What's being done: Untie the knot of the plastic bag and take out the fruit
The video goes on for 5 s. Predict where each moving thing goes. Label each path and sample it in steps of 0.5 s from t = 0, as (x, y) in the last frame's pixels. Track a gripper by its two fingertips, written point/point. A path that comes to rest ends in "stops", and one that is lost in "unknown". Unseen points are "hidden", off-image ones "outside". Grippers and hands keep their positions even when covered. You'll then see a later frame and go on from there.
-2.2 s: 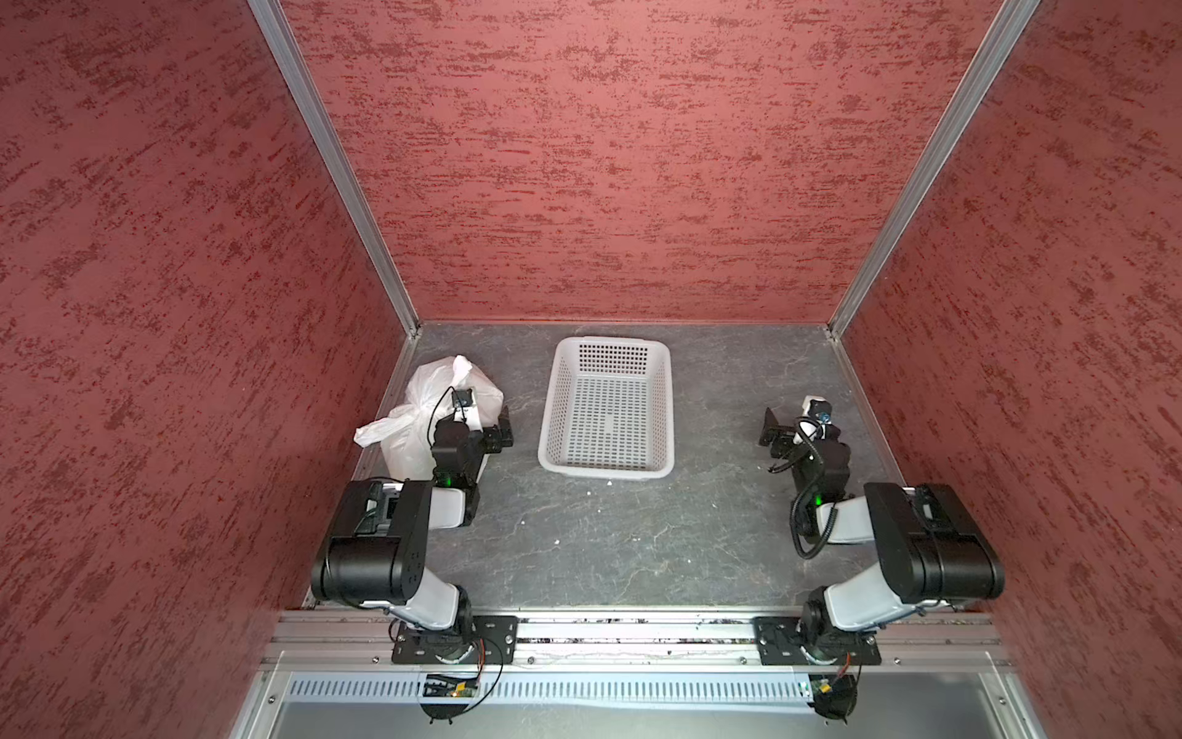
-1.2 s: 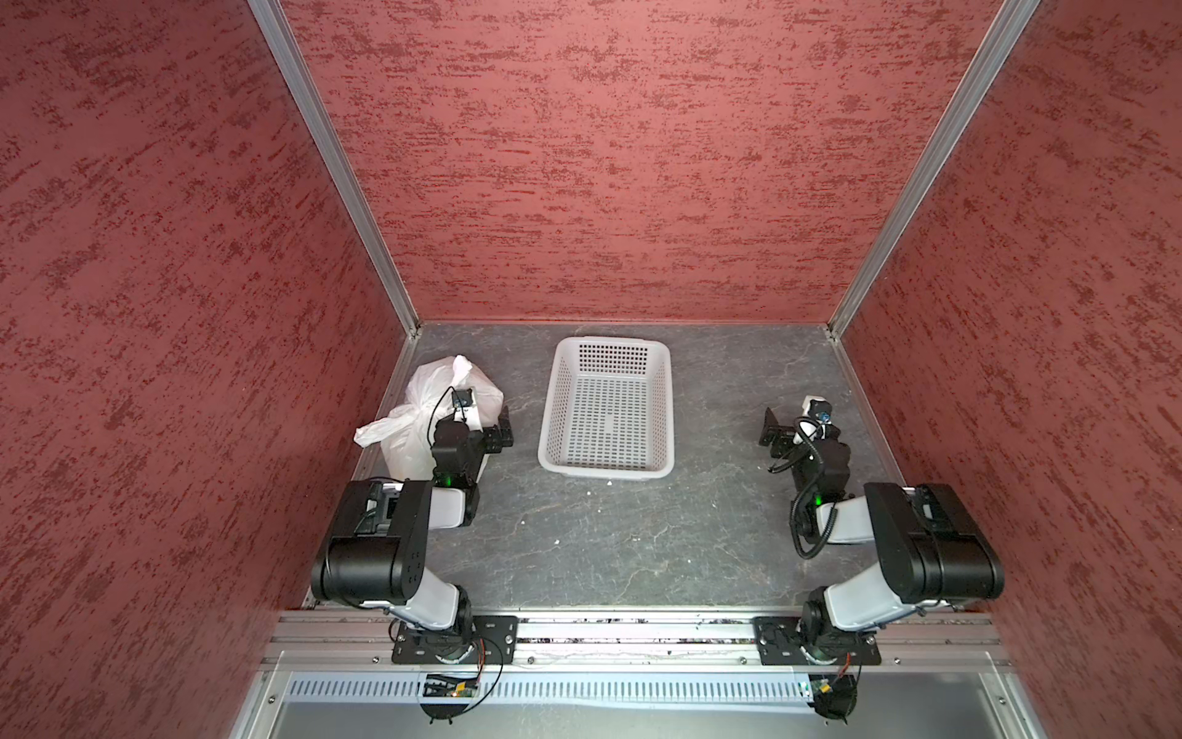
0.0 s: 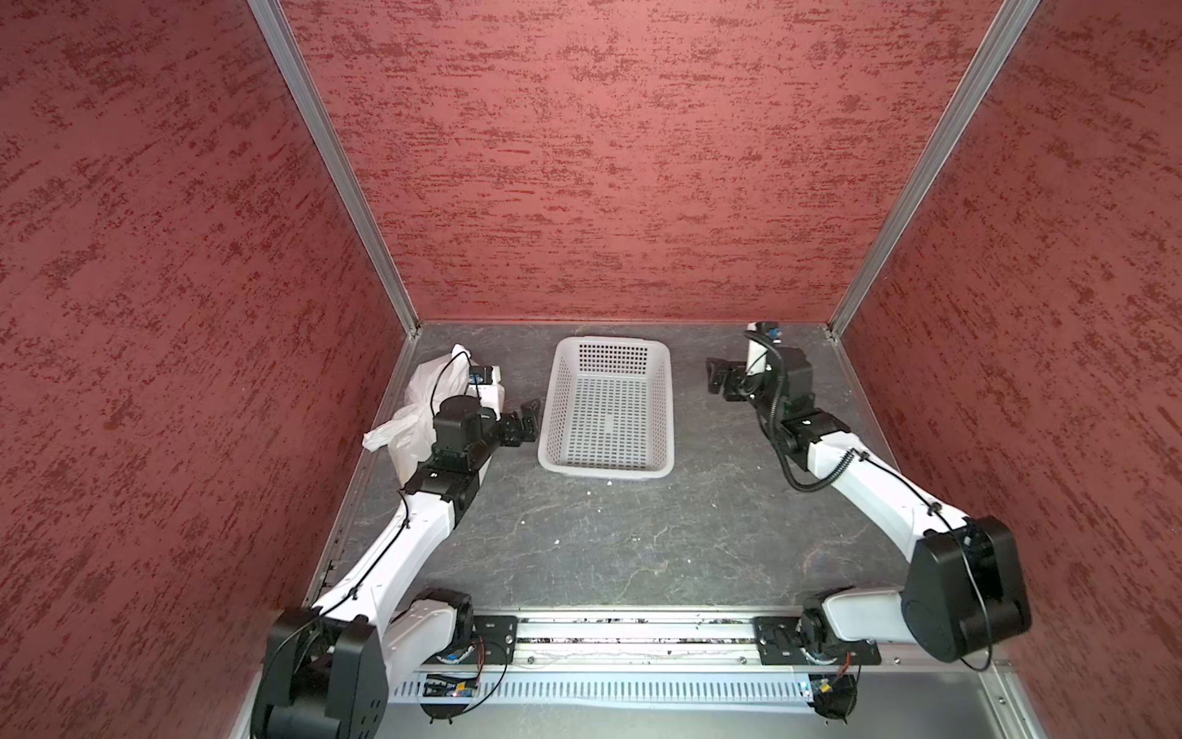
white perforated basket: (608, 408) (608, 408) (608, 408) (637, 410) (658, 409) (688, 405) (730, 402) (748, 410) (748, 410) (752, 403) (759, 391)
robot's left gripper: (493, 400)/(537, 401) (513, 417)/(554, 413) (522, 413)/(563, 409) (529, 416)/(569, 412) (579, 420)/(614, 415) (626, 423)/(640, 419) (676, 396)/(682, 395) (686, 405)/(701, 401) (651, 388)/(679, 380) (611, 417)/(640, 407) (594, 415)/(622, 403)
robot's right gripper: (709, 360)/(752, 362) (643, 415)/(682, 409) (657, 426)/(696, 418) (697, 417)/(738, 413) (710, 399)/(754, 396) (719, 387)/(764, 387) (737, 385)/(783, 391) (759, 401)/(805, 416) (790, 412)/(831, 433) (807, 417)/(824, 423) (819, 371)/(834, 373)

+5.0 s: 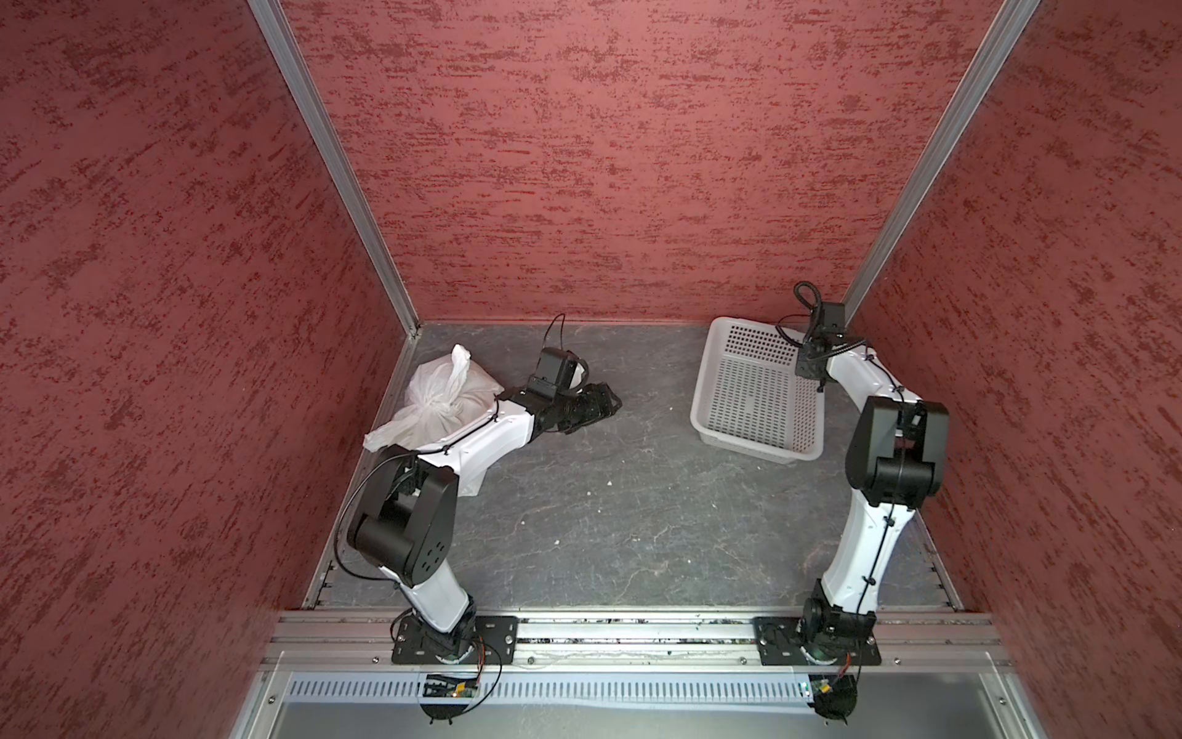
white perforated basket: (759, 390) (759, 390) (759, 390) (783, 385) stops
white plastic bag: (443, 427) (443, 427) (443, 427) (443, 427) (443, 427) (443, 427) (443, 427) (447, 428) (472, 428) (543, 432) (624, 455)
robot's left gripper: (592, 415)/(621, 403) (584, 414)/(614, 402) (578, 427)/(609, 414) (570, 430)/(603, 416) (514, 402)/(552, 383) (422, 399)/(464, 370) (410, 419)/(441, 392) (436, 427)/(457, 413) (469, 422)/(470, 421) (574, 405)/(574, 405) (657, 472)/(658, 472)
robot's right gripper: (819, 369)/(834, 371) (760, 346)/(796, 349) (677, 401)/(715, 395) (724, 418)/(763, 408) (710, 391)/(754, 386) (691, 388)/(734, 386) (687, 382)/(731, 381) (687, 384)/(730, 383) (688, 394)/(731, 393) (722, 395)/(766, 399) (734, 390)/(778, 396)

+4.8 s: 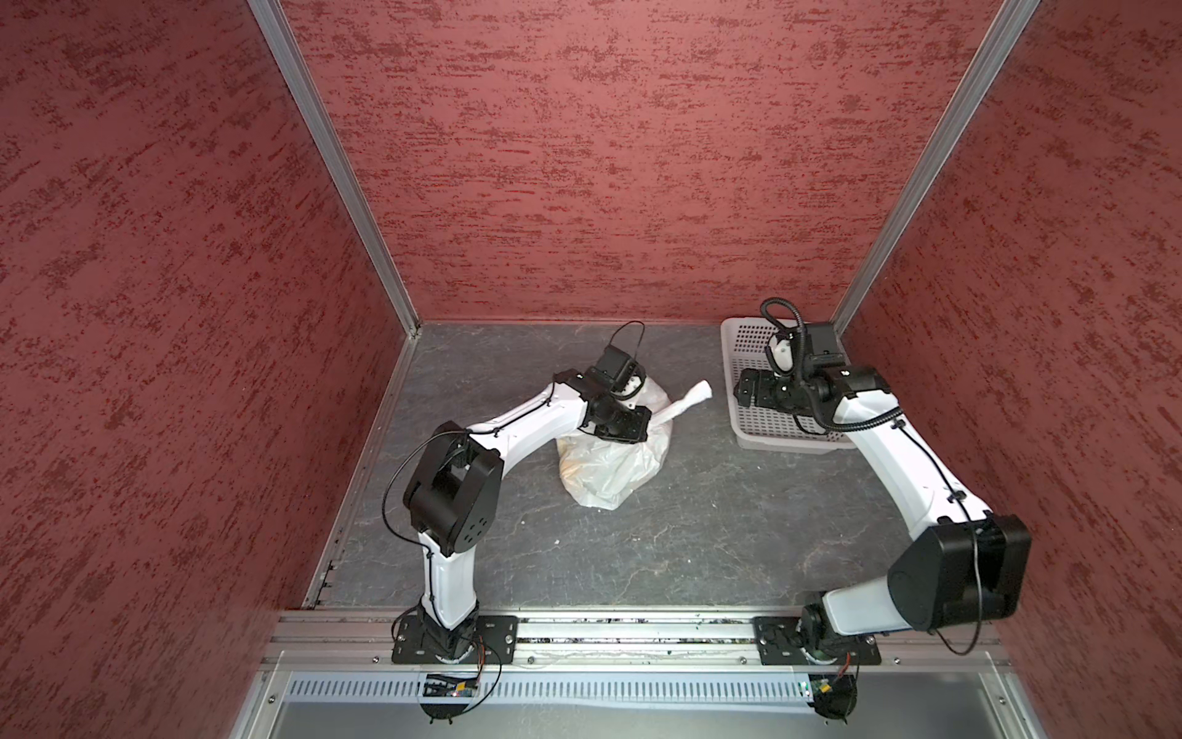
white plastic bag: (615, 440) (637, 479) stops
robot's left gripper: (644, 437)/(645, 437) (622, 498)/(623, 498) (616, 476)/(630, 479) (606, 472)/(630, 475) (624, 475)/(631, 476) (624, 480)/(625, 480) (622, 473)/(623, 474) (559, 459)/(560, 459) (531, 478)/(532, 478) (547, 467)/(548, 467) (546, 465)/(547, 465)
robot's right gripper: (735, 392)/(779, 398) (716, 395)/(755, 401) (670, 423)/(704, 412) (644, 441)/(669, 416) (638, 452)/(660, 423) (639, 472)/(658, 443) (648, 455)/(648, 454) (680, 461)/(681, 461) (714, 466)/(720, 465) (674, 430)/(706, 411) (655, 465)/(683, 438)

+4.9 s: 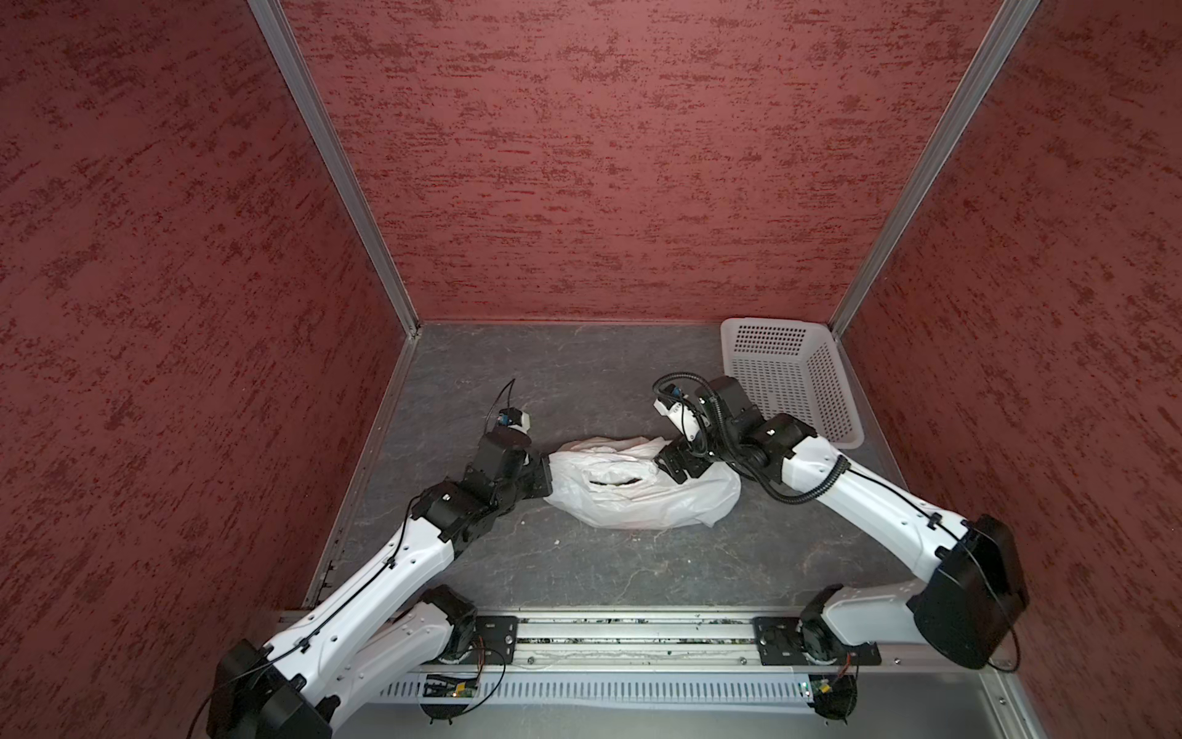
robot's left gripper: (546, 464)/(547, 464) (538, 469)/(549, 468) (573, 414)/(619, 423) (594, 407)/(599, 408) (561, 376)/(562, 376) (573, 441)/(574, 441) (564, 437)/(564, 437) (575, 424)/(576, 424) (574, 421)/(574, 421) (567, 440)/(568, 440) (549, 450)/(577, 451)
robot's right gripper: (655, 462)/(684, 435) (669, 457)/(675, 451) (680, 438)/(681, 438) (683, 438)/(683, 437) (689, 409)/(690, 408) (707, 468)/(708, 467) (685, 471)/(709, 463) (625, 447)/(652, 419) (603, 459)/(623, 431) (644, 445)/(670, 421) (660, 380)/(691, 364)

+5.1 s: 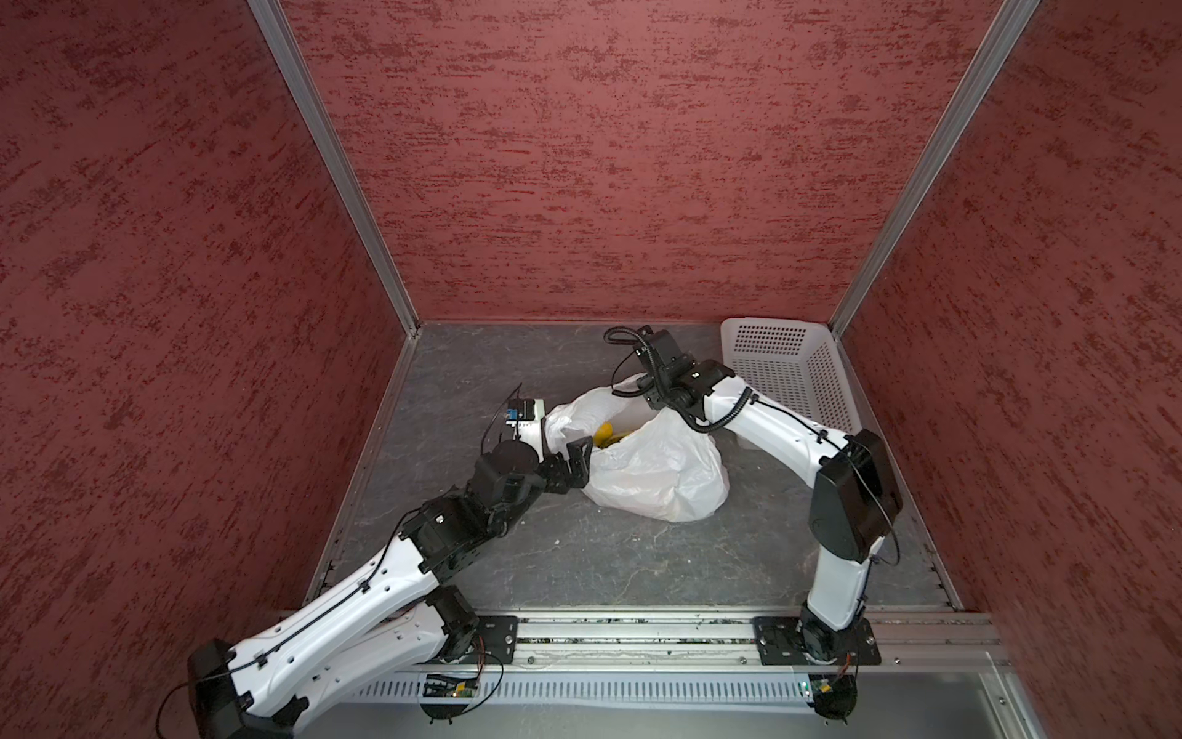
white plastic bag: (646, 456) (646, 464) (646, 466) (645, 459) (642, 462) (640, 466) (639, 469) (637, 471) (624, 455) (620, 442) (621, 446)
green spotted fruit: hidden hidden hidden hidden hidden (615, 464) (614, 465) (599, 462) hidden (595, 449) (593, 446)
robot's left gripper: (544, 439)/(591, 441) (565, 405)/(610, 409) (581, 412)/(620, 427) (574, 425)/(613, 442) (588, 419)/(590, 420) (598, 435)/(599, 435) (588, 431)/(589, 431) (585, 433)/(586, 433) (565, 466)/(566, 466) (576, 456)/(577, 456) (572, 443)/(573, 443)
robot's right gripper: (655, 383)/(686, 366) (652, 396)/(684, 378) (652, 394)/(686, 378) (646, 381)/(681, 368) (637, 400)/(679, 385) (652, 408)/(698, 397) (618, 414)/(658, 400) (601, 447)/(633, 439) (609, 393)/(641, 383) (611, 398)/(644, 384) (634, 463)/(669, 446)

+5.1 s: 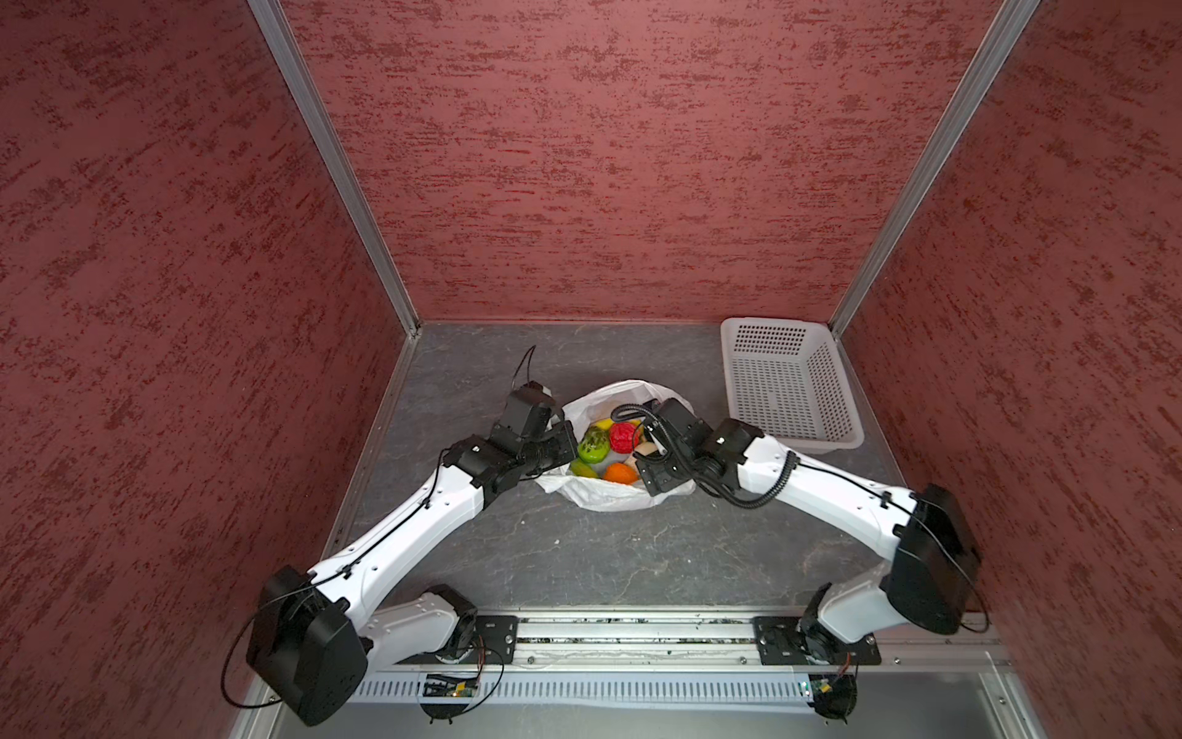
white plastic bag: (621, 447) (623, 456) (621, 455) (623, 459) (617, 471) (620, 469) (631, 466) (630, 465) (639, 463) stops
robot's left gripper: (575, 442)/(575, 442) (580, 445)/(581, 445) (581, 449)/(582, 448) (580, 449)/(581, 449) (577, 455)/(578, 455) (577, 456)/(578, 456) (591, 467)/(592, 467) (594, 472)/(595, 472) (590, 482)/(591, 482) (597, 467)/(598, 467) (596, 466)/(597, 465)
robot's right gripper: (644, 475)/(680, 456) (646, 510)/(685, 488) (605, 484)/(646, 472) (591, 535)/(628, 521) (579, 497)/(620, 482) (646, 478)/(690, 475) (667, 471)/(711, 476) (640, 452)/(683, 454) (681, 442)/(725, 448) (639, 464)/(682, 456) (648, 524)/(689, 506)

